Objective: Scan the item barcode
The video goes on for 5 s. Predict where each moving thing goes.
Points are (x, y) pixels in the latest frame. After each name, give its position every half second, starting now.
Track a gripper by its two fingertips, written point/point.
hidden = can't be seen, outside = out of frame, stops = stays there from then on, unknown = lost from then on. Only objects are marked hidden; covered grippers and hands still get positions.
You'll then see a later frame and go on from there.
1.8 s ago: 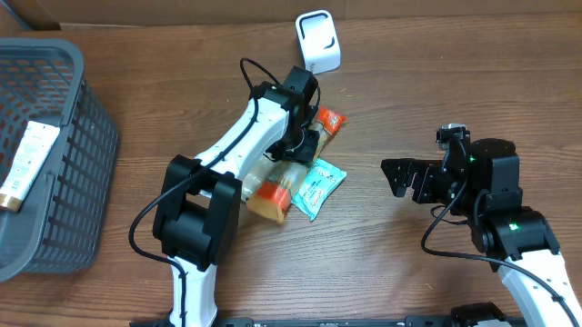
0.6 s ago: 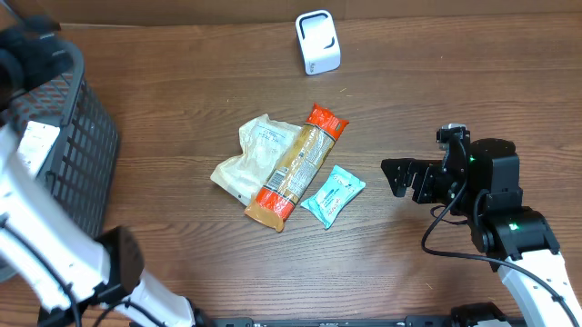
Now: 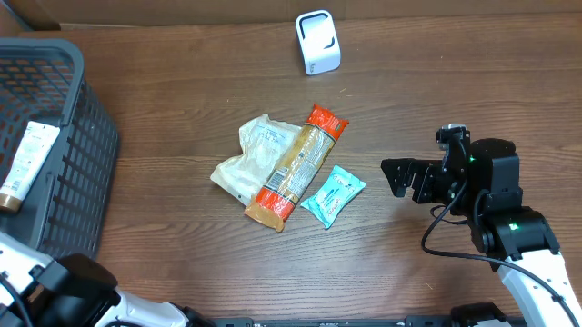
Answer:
white tube with gold cap: (27, 166) (27, 166) (27, 166) (34, 170) (30, 157) (33, 108) (132, 113) (231, 117) (264, 145) (268, 166) (270, 176)
beige plastic pouch: (257, 161) (257, 161) (257, 161) (257, 161) (257, 161) (257, 161) (257, 161) (257, 161) (257, 162) (253, 170) (243, 179)
robot's left gripper: outside outside/(26, 154) outside/(40, 162) (32, 186)/(52, 177) (55, 175)/(55, 175) outside (93, 65)/(93, 65) (236, 118)/(237, 118) (261, 170)/(261, 170) (263, 179)/(266, 179) (263, 191)/(293, 185)

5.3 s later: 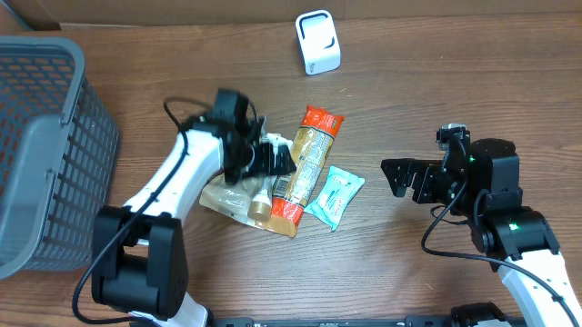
teal wipes packet: (335, 197) (335, 197) (335, 197) (335, 197) (335, 197) (340, 197) (368, 196) (396, 194) (414, 194) (394, 195) (374, 197)
robot's left gripper: (255, 171)/(292, 166) (250, 97)/(292, 103) (239, 95)/(283, 103) (179, 72)/(228, 74) (173, 75)/(223, 76) stops
robot's right gripper: (384, 165)/(422, 164) (383, 165)/(420, 165) (379, 166)/(412, 168) (366, 174)/(395, 182) (350, 185)/(373, 197) (339, 178)/(357, 191) (342, 188)/(343, 188) (398, 161)/(398, 161) (425, 176)/(425, 176) (357, 189)/(384, 185) (371, 172)/(372, 172)

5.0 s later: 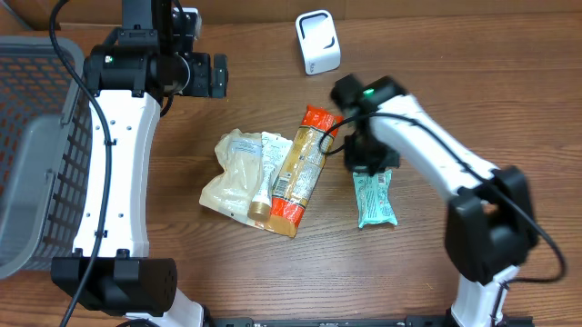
teal wipes packet: (374, 197) (374, 197) (374, 198) (375, 199) (379, 198) (382, 192) (382, 192) (377, 190) (373, 189) (370, 164) (372, 144)
robot's right gripper: (371, 172)/(372, 172) (377, 179)/(377, 179) (376, 187)/(382, 187) (359, 186)/(367, 185) (373, 218)/(381, 218) (400, 179)/(409, 181) (410, 167)/(428, 172) (386, 189)/(405, 193) (378, 195)/(378, 195) (385, 163)/(385, 163) (390, 144)/(391, 144)

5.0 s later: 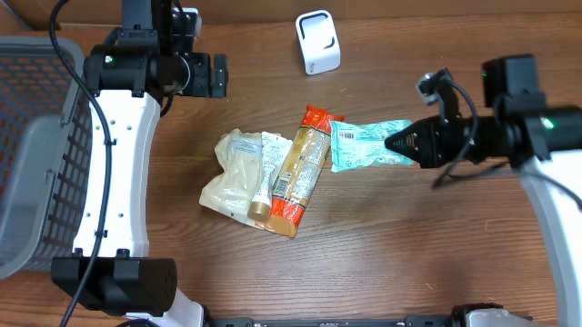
teal wipes packet: (372, 144) (382, 150) (364, 101) (347, 53) (329, 5) (327, 14) hidden hidden hidden (486, 151) (486, 151)
robot's right gripper: (390, 144)/(391, 144) (400, 150)/(400, 150) (370, 64)/(370, 64) outside (344, 9)/(344, 9) (330, 17)/(330, 17) (332, 24)/(332, 24) (456, 37)/(457, 37) (495, 128)/(495, 128) (480, 145)/(500, 177) (435, 103)/(461, 126)

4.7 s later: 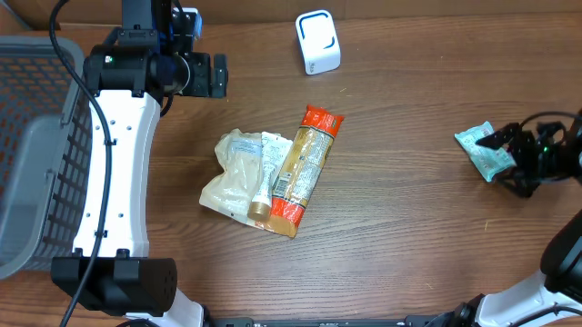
spaghetti pack with orange ends: (303, 171) (303, 171) (303, 171) (289, 171) (282, 173) (300, 180) (350, 187) (348, 182) (346, 179) (339, 183) (321, 190)
white tube with gold cap: (270, 176) (270, 176) (270, 176) (258, 176) (247, 177) stops
beige plastic pouch: (240, 178) (240, 178) (240, 178) (228, 180) (218, 181) stops
robot's right gripper: (476, 140)/(497, 174) (385, 105)/(414, 122) (308, 146)/(336, 155) (296, 153)/(321, 166) (283, 168)/(289, 171) (311, 173)/(314, 173) (340, 169)/(345, 168) (323, 167)/(359, 158) (347, 152)/(380, 149) (328, 172)/(347, 169) (324, 177)/(325, 177)

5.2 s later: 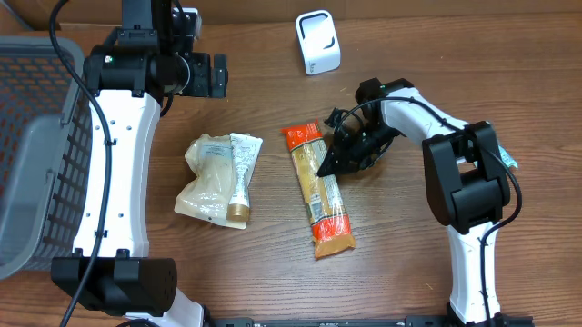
spaghetti pack with orange ends: (318, 190) (337, 129) (350, 70) (355, 27) (334, 7) (314, 13) (309, 15) (321, 26) (352, 60) (392, 105) (433, 149)
robot's right gripper: (323, 174)/(324, 174) (344, 117)/(345, 117) (362, 59)/(362, 59) (343, 7)/(344, 6) (325, 4)/(326, 4) (303, 24)/(303, 23) (313, 22)/(314, 21) (319, 36)/(319, 35) (383, 37)/(384, 36) (449, 119)/(449, 119) (449, 148)/(468, 152)

